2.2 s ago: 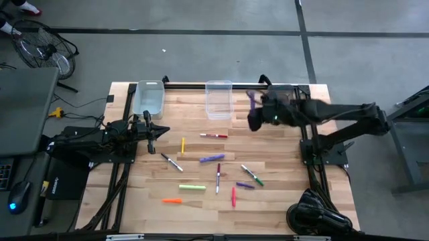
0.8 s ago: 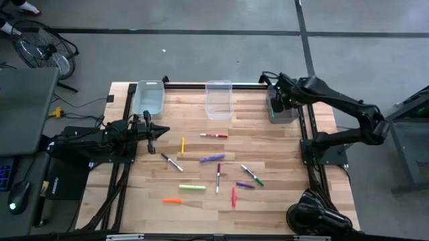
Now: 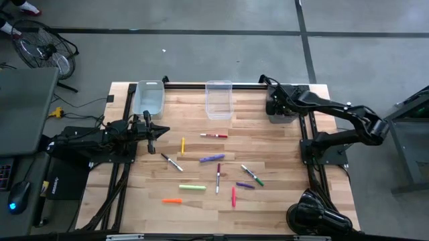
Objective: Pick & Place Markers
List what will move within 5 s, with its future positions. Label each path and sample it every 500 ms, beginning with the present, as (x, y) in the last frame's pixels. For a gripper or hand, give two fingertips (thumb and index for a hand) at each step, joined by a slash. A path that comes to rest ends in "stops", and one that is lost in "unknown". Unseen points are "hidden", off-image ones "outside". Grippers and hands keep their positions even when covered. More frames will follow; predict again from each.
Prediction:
robot's right gripper: (279, 111)/(282, 111) (277, 110)/(281, 110) (276, 109)/(280, 109) (273, 105)/(277, 105) (266, 115)/(269, 113) (261, 135)/(263, 132) (260, 162)/(262, 159) (254, 177)/(256, 173) (251, 180)/(254, 173) (251, 177)/(254, 171) (252, 175)/(255, 169)

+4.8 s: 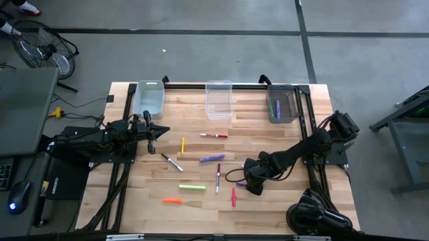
green-capped marker: (253, 175) (253, 175) hidden hidden hidden (228, 136) (222, 115) (220, 101) (219, 88) (209, 104) (208, 104)
robot's right gripper: (252, 177)/(254, 170) (253, 174)/(254, 171) (253, 173)/(254, 172) (248, 173)/(249, 171) (237, 166)/(238, 164) (226, 137)/(227, 136) (221, 115)/(221, 113) (226, 97)/(228, 96) (217, 91)/(219, 91) (218, 94)/(219, 94) (214, 99)/(214, 99)

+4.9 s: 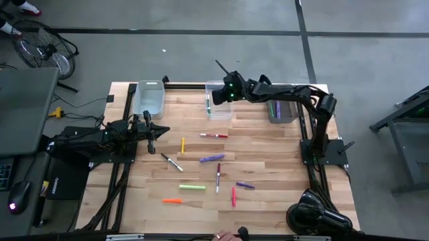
red-capped marker: (214, 135) (214, 135) (214, 135) (214, 135) (214, 135) (214, 135) (214, 136) (214, 136) (214, 134) (214, 127) (215, 114)
robot's right gripper: (215, 96)/(216, 96) (209, 109)/(210, 107) (214, 128)/(214, 120) (213, 134)/(213, 127) (217, 140)/(217, 132) (216, 141)/(217, 133) (217, 141)/(217, 136) (219, 140)/(219, 138) (219, 139)/(219, 138) (218, 128)/(218, 127) (219, 117)/(219, 116)

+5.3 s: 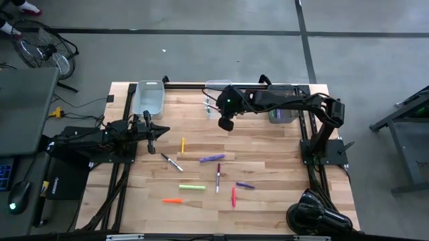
red-capped marker: (215, 108) (218, 92) (221, 89) (221, 90) (221, 92) (222, 94) (220, 99) (216, 101) (214, 102) stops
human hand: outside outside outside outside (243, 240)/(241, 234) (239, 240)/(238, 236) (233, 240)/(232, 238) (232, 240)/(231, 238) outside outside outside
robot's right gripper: (219, 111)/(220, 110) (221, 98)/(222, 97) (224, 94)/(225, 93) (217, 95)/(219, 95) (216, 95)/(218, 96) (219, 99)/(221, 99) (218, 102)/(220, 102) (217, 103)/(220, 103) (211, 102)/(214, 102) (210, 101)/(212, 99) (209, 114)/(210, 111)

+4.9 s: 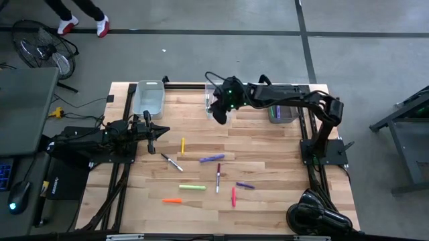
robot's right gripper: (209, 110)/(210, 107) (213, 133)/(213, 129) (216, 150)/(217, 147) (223, 161)/(226, 159) (220, 173)/(224, 171) (215, 178)/(224, 174) (214, 183)/(223, 178) (217, 180)/(225, 174) (219, 180)/(225, 176) (223, 181)/(225, 179) (225, 182)/(226, 181)

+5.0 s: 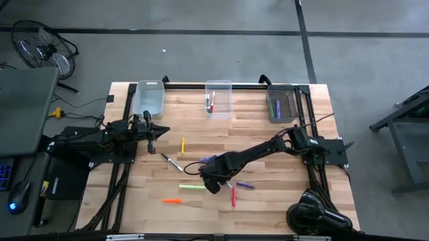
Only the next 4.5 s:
magenta-capped marker: (223, 177) (223, 177) (221, 169) (219, 161) (218, 151) (220, 132) (221, 117) (221, 107) (221, 97) (219, 92)
robot's right gripper: (225, 182)/(226, 181) (225, 180)/(226, 180) (223, 175)/(223, 175) (220, 170)/(220, 169) (217, 152)/(218, 151) (219, 134)/(220, 133) (222, 116)/(223, 115) (222, 99)/(223, 98) (219, 99)/(220, 99) (214, 94)/(215, 94)

